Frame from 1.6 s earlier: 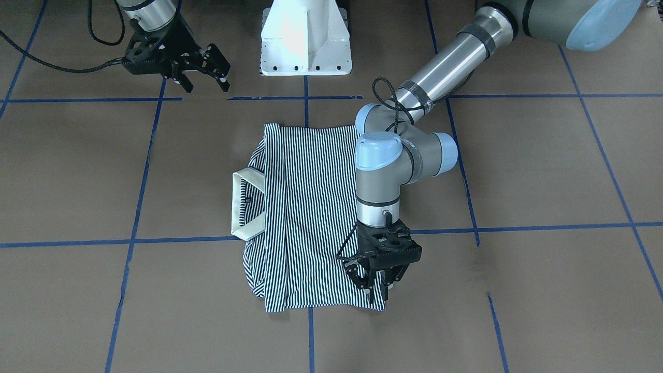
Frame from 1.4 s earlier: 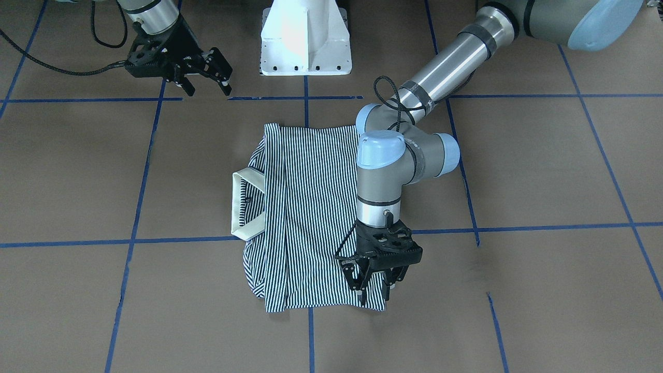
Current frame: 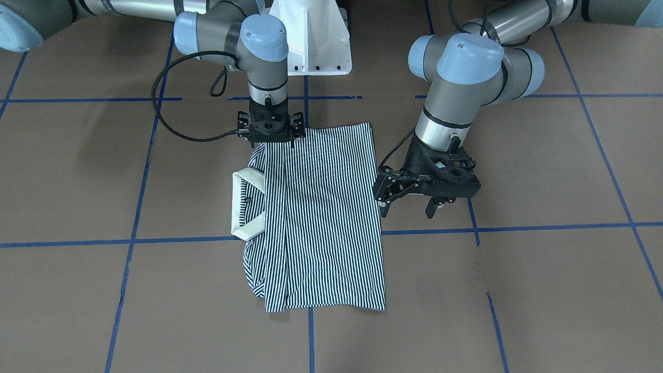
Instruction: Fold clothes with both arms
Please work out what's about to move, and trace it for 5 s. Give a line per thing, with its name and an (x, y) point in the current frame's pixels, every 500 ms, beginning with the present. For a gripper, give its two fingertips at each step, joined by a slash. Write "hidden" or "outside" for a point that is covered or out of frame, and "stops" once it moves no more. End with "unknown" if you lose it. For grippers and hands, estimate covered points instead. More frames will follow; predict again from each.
robot's right gripper: (290, 146)/(255, 146) (291, 139)/(257, 139) (283, 139)/(249, 138) (279, 138)/(246, 137) (271, 138)/(237, 137) (244, 139)/(209, 138) (258, 142)/(222, 143) (283, 152)/(249, 155) (274, 151)/(241, 154) (269, 153)/(235, 155) (239, 156)/(204, 158)

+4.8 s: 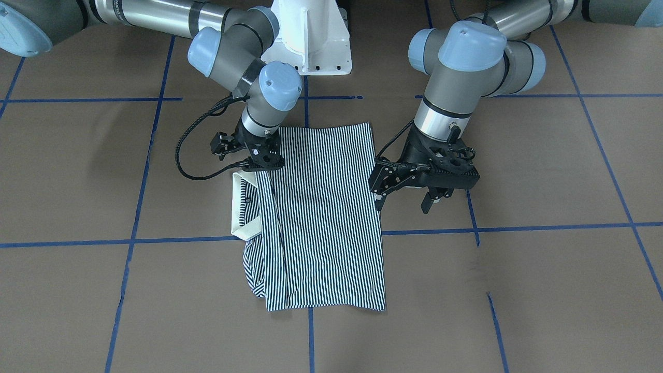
robot's right gripper: (256, 156)/(222, 158) (225, 157)/(188, 158) (262, 178)/(224, 182) (275, 190)/(239, 195) (269, 192)/(233, 196) (234, 208)/(197, 214) (213, 219)/(172, 228) (261, 241)/(220, 250) (281, 245)/(242, 255) (279, 247)/(241, 257) (258, 264)/(219, 274)

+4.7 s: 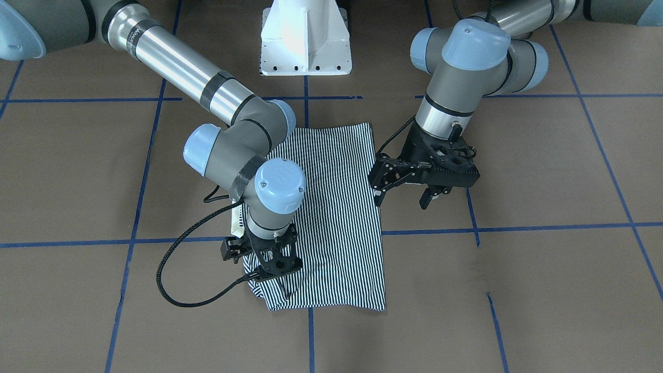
robot's left gripper: (420, 208)/(378, 205) (417, 204)/(375, 200) (416, 200)/(373, 196) (419, 184)/(383, 186) (395, 146)/(366, 158) (377, 127)/(350, 140) (377, 127)/(352, 140) (373, 130)/(354, 140) (363, 135)/(362, 136) stops
robot's right gripper: (276, 250)/(238, 260) (236, 277)/(195, 288) (220, 294)/(174, 307) (241, 256)/(195, 264) (228, 218)/(184, 223) (229, 213)/(185, 217) (230, 212)/(187, 216) (230, 212)/(186, 216) (229, 212)/(186, 216) (239, 200)/(198, 202) (269, 156)/(235, 147)

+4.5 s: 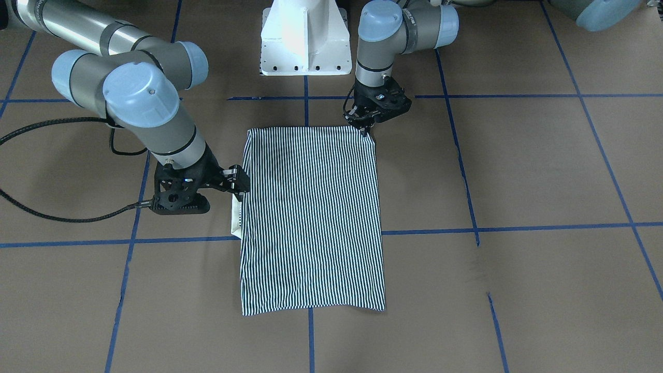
robot's right gripper: (241, 198)/(199, 199) (270, 155)/(237, 145) (288, 139)/(264, 121) (292, 146)/(272, 125) (288, 148)/(269, 126) (287, 148)/(268, 126) (287, 148)/(268, 127) (285, 147)/(270, 130) (286, 146)/(272, 130) (284, 144)/(274, 132) (281, 138)/(279, 137)

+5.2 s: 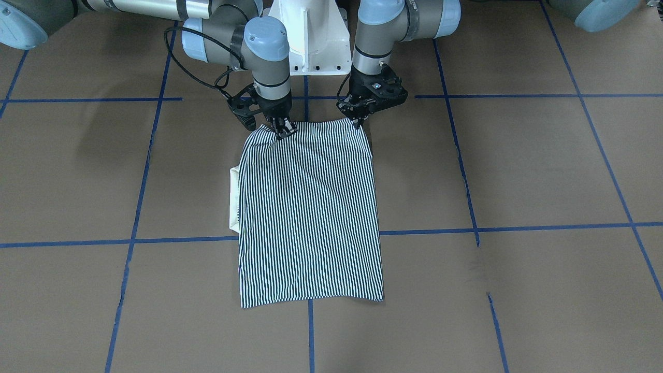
striped shirt with white collar: (308, 213) (308, 192) (309, 176) (311, 174) (311, 188) (311, 202) (311, 211) stops
robot's left gripper: (357, 128)/(356, 128) (352, 117)/(351, 117) (346, 80)/(345, 80) (349, 91)/(348, 91) (356, 126)/(355, 126) (374, 164)/(373, 165) (422, 228)/(401, 237) (418, 225)/(385, 237) (409, 230)/(377, 239) (381, 208)/(349, 213) (355, 189)/(322, 195)
robot's right gripper: (281, 138)/(279, 136) (277, 124)/(275, 122) (283, 104)/(281, 102) (279, 119)/(277, 117) (274, 136)/(272, 135) (286, 203)/(283, 201) (287, 280)/(262, 263) (270, 302)/(235, 281) (220, 322)/(183, 300) (209, 324)/(171, 303) (199, 328)/(161, 308)

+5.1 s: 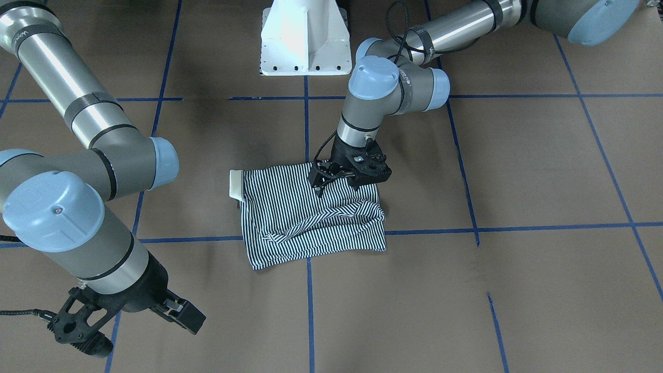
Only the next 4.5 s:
robot's left gripper: (353, 190)/(319, 195) (354, 208)/(320, 213) (366, 251)/(330, 257) (410, 292)/(371, 297) (545, 311)/(501, 309) outside outside outside outside outside
robot's right gripper: (198, 329)/(159, 308) (192, 330)/(154, 309) (188, 330)/(150, 310) (161, 327)/(122, 308) (32, 316)/outside outside outside outside outside outside

